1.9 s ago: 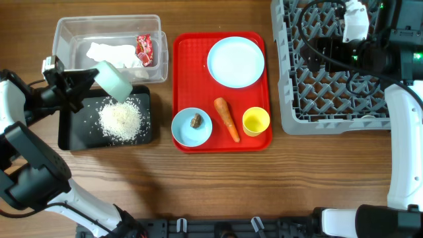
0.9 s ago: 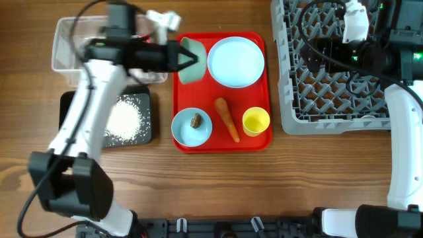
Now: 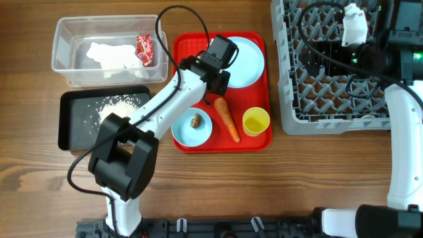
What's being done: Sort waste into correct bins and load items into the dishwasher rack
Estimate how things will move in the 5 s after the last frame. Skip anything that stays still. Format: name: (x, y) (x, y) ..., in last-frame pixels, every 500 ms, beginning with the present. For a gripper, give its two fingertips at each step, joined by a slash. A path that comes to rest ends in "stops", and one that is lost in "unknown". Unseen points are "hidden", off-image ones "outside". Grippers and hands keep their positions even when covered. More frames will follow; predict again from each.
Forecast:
blue bowl: (192, 127) (192, 127) (192, 127) (192, 127) (192, 127) (192, 127) (192, 127) (192, 129) (191, 127) (171, 112) (131, 107)
brown food scrap: (196, 121) (196, 121) (196, 121) (196, 121) (196, 121) hidden hidden hidden hidden hidden (118, 110)
robot's left gripper: (212, 80)/(212, 80) (200, 78)/(213, 83) (195, 67)/(219, 75) (200, 72)/(227, 80) (195, 90)/(223, 96) (199, 119)/(221, 124) (202, 132)/(222, 137) (206, 139)/(214, 141) (210, 134)/(210, 134) (195, 112)/(195, 112) (142, 95)/(142, 95)

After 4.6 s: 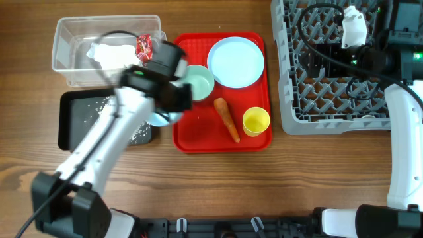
blue bowl: (164, 108) (122, 107) (116, 96) (125, 104) (132, 102) (133, 100) (130, 97) (124, 94) (122, 99) (126, 99) (169, 90)
brown food scrap: hidden (118, 110) hidden hidden hidden hidden hidden hidden (114, 117) stops
robot's left gripper: (184, 104)/(184, 104) (136, 93)/(136, 93) (124, 85)/(124, 85) (131, 94)/(131, 94) (134, 88)/(134, 88) (131, 84)/(131, 83) (124, 79)/(124, 79) (118, 78)/(118, 77) (124, 94)/(124, 94) (122, 84)/(122, 84) (174, 88)/(174, 88)

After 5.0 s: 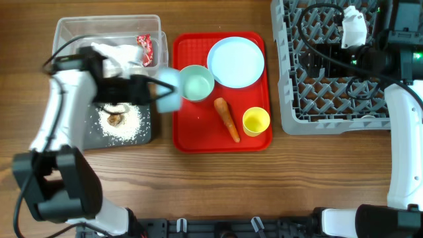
blue bowl: (169, 90) (203, 106) (196, 114) (194, 117) (193, 119) stops
yellow cup: (256, 122) (256, 122) (256, 122) (256, 122) (256, 122) (256, 122) (256, 122) (256, 122) (256, 120) (255, 115) (252, 110)
robot's left gripper: (174, 88)/(174, 88) (220, 110)/(220, 110) (214, 121)/(214, 121) (207, 124)/(213, 127) (203, 122)/(217, 128) (215, 97)/(231, 103) (210, 92)/(227, 94) (224, 92)/(240, 94) (236, 109)/(250, 112) (244, 112)/(244, 113) (244, 111)/(244, 111)
robot's right gripper: (300, 60)/(334, 58) (300, 60)/(334, 58) (300, 60)/(334, 58) (300, 60)/(334, 58) (300, 59)/(334, 59) (300, 58)/(333, 60) (294, 59)/(326, 65) (291, 61)/(322, 67) (294, 61)/(325, 68) stops

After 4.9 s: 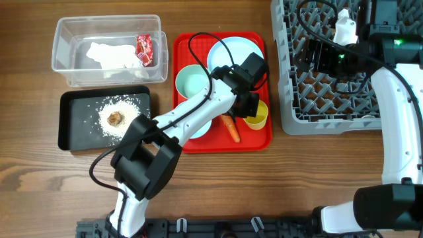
yellow cup: (255, 114) (233, 80) (222, 54) (225, 48) (229, 44) (231, 37) (232, 32) (233, 27) (234, 26) (233, 31) (232, 35)
robot's left gripper: (244, 111)/(245, 111) (222, 80)/(222, 80) (207, 56)/(207, 56) (214, 48)/(214, 48) (219, 47)/(219, 47) (220, 35)/(220, 35) (224, 32)/(224, 32) (223, 30)/(223, 30) (224, 33)/(224, 33) (222, 36)/(222, 36) (222, 40)/(222, 40)
robot's right gripper: (294, 61)/(326, 68) (293, 56)/(324, 63) (270, 49)/(288, 42) (248, 58)/(253, 40) (235, 55)/(236, 38) (238, 53)/(232, 33) (235, 48)/(233, 31) (233, 35)/(235, 22) (249, 33)/(251, 14) (238, 44)/(235, 19) (237, 43)/(234, 24)

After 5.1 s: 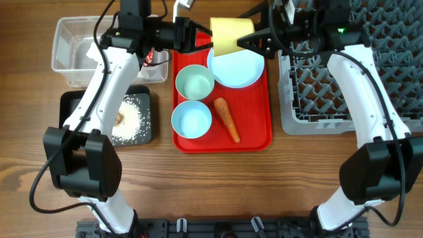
yellow cup: (232, 36) (232, 36) (232, 37) (240, 34) (250, 29) (260, 29) (275, 37) (305, 58) (328, 80) (340, 95) (335, 97)
robot's left gripper: (222, 40)/(222, 40) (221, 40)/(221, 40) (221, 40)/(221, 40) (221, 40)/(221, 40) (221, 40)/(221, 40) (221, 40)/(221, 40) (213, 44)/(216, 42) (196, 56)/(200, 54) (186, 63)/(189, 61) (178, 65)/(183, 63) (176, 66)/(181, 64)
robot's right gripper: (237, 43)/(234, 25) (235, 49)/(231, 29) (230, 50)/(227, 32) (229, 49)/(227, 33) (243, 43)/(242, 27) (256, 38)/(259, 26) (265, 45)/(279, 44) (308, 64)/(330, 69) (336, 83)/(360, 91) (330, 88)/(353, 95) (325, 93)/(347, 99)

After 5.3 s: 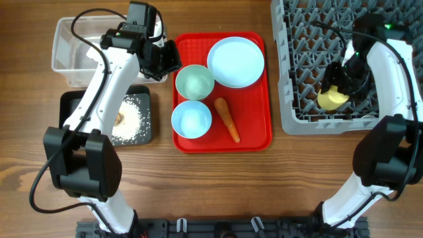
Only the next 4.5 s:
green bowl: (195, 83) (195, 83) (195, 83) (195, 83) (195, 83) (195, 83) (195, 83) (195, 83) (193, 84) (190, 90)
blue bowl: (192, 119) (192, 119) (192, 119) (192, 119) (192, 119) (192, 119) (192, 119) (192, 119) (191, 120) (191, 128)
yellow cup: (333, 97) (331, 101) (329, 105) (327, 108) stops
robot's left gripper: (175, 67)/(181, 65) (175, 67)/(181, 65) (175, 67)/(181, 65) (175, 67)/(181, 65) (174, 66)/(183, 63) (186, 71)/(196, 69) (190, 72)/(202, 70) (176, 72)/(191, 68) (172, 73)/(194, 67) (169, 74)/(198, 65)
robot's right gripper: (323, 93)/(345, 99) (321, 102)/(342, 108) (314, 97)/(347, 107) (313, 70)/(345, 80) (248, 60)/(278, 59) (261, 53)/(292, 54) (251, 53)/(275, 55) (246, 80)/(263, 82) (253, 80)/(258, 81) (256, 76)/(256, 76)

